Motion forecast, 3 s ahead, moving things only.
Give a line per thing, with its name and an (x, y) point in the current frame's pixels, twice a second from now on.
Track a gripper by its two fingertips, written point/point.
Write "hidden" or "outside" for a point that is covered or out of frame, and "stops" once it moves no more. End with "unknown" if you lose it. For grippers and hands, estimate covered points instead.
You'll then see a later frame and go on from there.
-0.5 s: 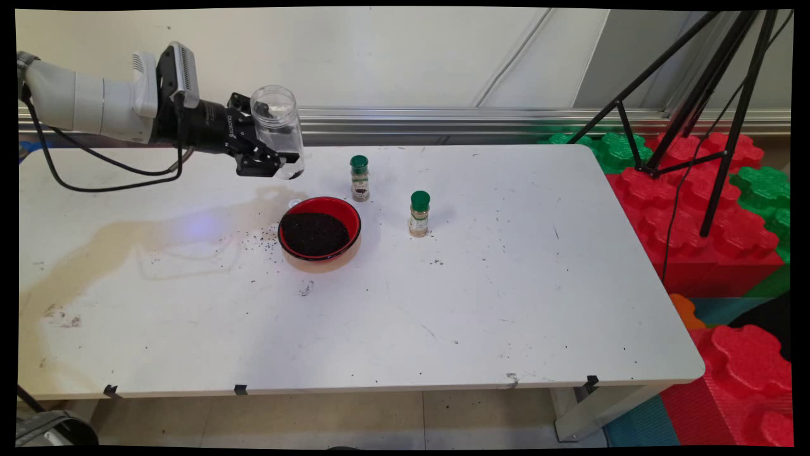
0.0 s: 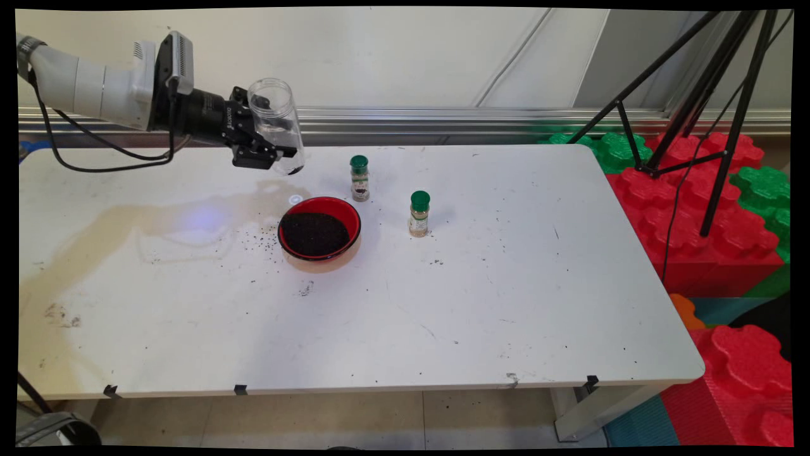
clear plastic jar: (276, 125) (273, 130) (270, 135) (272, 142) (283, 153) (290, 160) (294, 162)
black robot gripper: (294, 152)/(286, 125) (290, 155)/(283, 130) (286, 158)/(279, 135) (287, 163)/(281, 142) (297, 171)/(292, 153) (305, 177)/(300, 159) (308, 180)/(302, 161)

